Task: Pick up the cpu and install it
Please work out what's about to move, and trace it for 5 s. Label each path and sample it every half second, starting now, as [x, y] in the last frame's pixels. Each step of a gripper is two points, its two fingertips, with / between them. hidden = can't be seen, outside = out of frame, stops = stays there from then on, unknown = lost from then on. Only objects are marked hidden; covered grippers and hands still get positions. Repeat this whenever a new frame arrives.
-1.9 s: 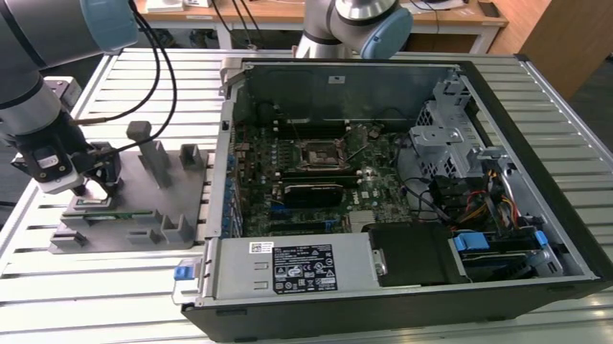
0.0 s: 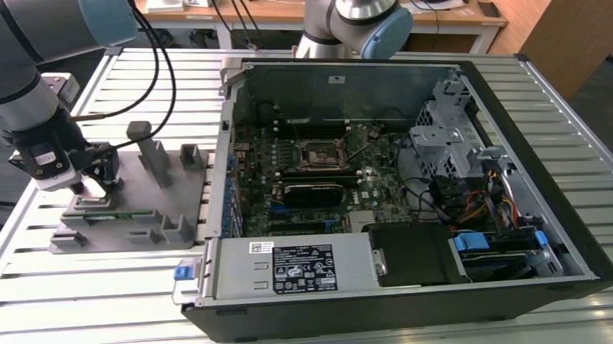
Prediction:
square silver CPU: [93, 192] [92, 190] [91, 188] [89, 186] [88, 184] [86, 182] [84, 179] [81, 175] [78, 171] [73, 166] [69, 161]
gripper: [111, 192]/[84, 193] [109, 190]/[82, 190] [109, 190]/[82, 190] [108, 189]/[82, 190] [107, 188]/[80, 188] [106, 186]/[78, 186] [103, 183]/[76, 183] [101, 179]/[73, 179] [98, 175]/[69, 175] [94, 170]/[65, 170] [91, 165]/[61, 165]

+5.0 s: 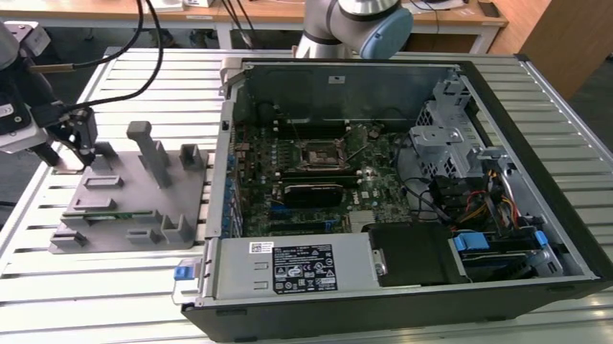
square silver CPU: [69, 161] [64, 156] [58, 149] [51, 140] [44, 132] [37, 123] [33, 116] [30, 110] [27, 104] [24, 97] [36, 97]
gripper: [91, 165]/[61, 165] [87, 159]/[56, 159] [82, 153]/[51, 153] [77, 146]/[45, 146] [72, 138]/[39, 138] [66, 129]/[32, 129] [60, 120]/[25, 120] [53, 109]/[17, 109] [49, 103]/[12, 103] [54, 103]/[17, 102] [64, 102]/[28, 102]

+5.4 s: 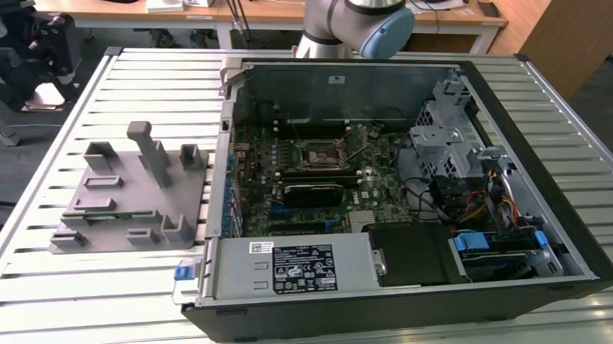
square silver CPU: [46, 97] [58, 97] [70, 97] [82, 97] [95, 98] [108, 98] [120, 98] [133, 98] [147, 98] [161, 98] [174, 98]
gripper: [74, 102]/[38, 102] [85, 103]/[49, 102] [97, 103]/[61, 103] [110, 103]/[74, 103] [115, 103]/[80, 103] [123, 104]/[87, 104] [142, 104]/[107, 104] [156, 104]/[121, 104] [169, 104]/[135, 105] [182, 104]/[148, 105] [195, 105]/[161, 105]

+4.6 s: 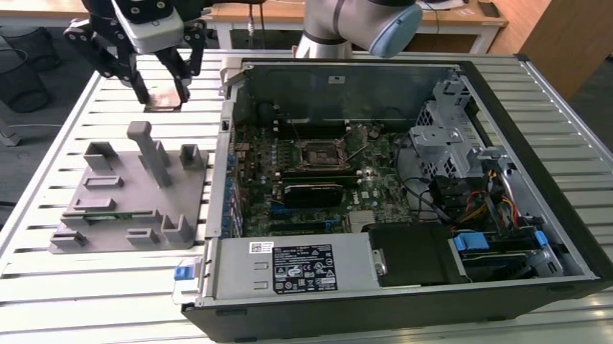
square silver CPU: [164, 98] [177, 98] [188, 98] [199, 98] [215, 98] [232, 97] [248, 97] [262, 97] [277, 97] [291, 97] [303, 96]
gripper: [184, 104]/[150, 105] [198, 105]/[164, 105] [209, 105]/[176, 106] [219, 105]/[186, 106] [230, 105]/[197, 106] [254, 103]/[222, 104] [266, 102]/[234, 103] [277, 102]/[246, 103] [292, 102]/[262, 103] [307, 103]/[277, 103] [317, 102]/[287, 103]

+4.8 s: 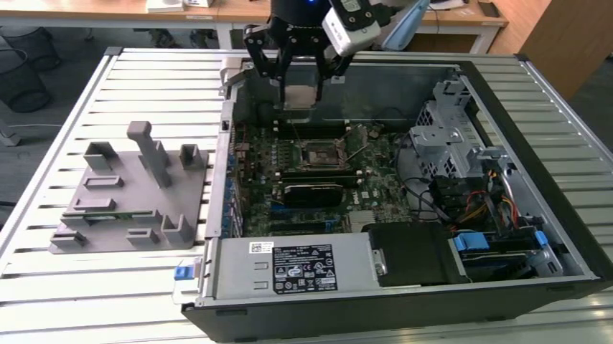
square silver CPU: [300, 97] [309, 96] [316, 96] [323, 96] stops
gripper: [314, 103]/[284, 103] [322, 102]/[292, 103] [331, 101]/[302, 102] [335, 101]/[307, 102] [336, 101]/[307, 102] [337, 102]/[308, 102] [337, 103]/[308, 101] stops

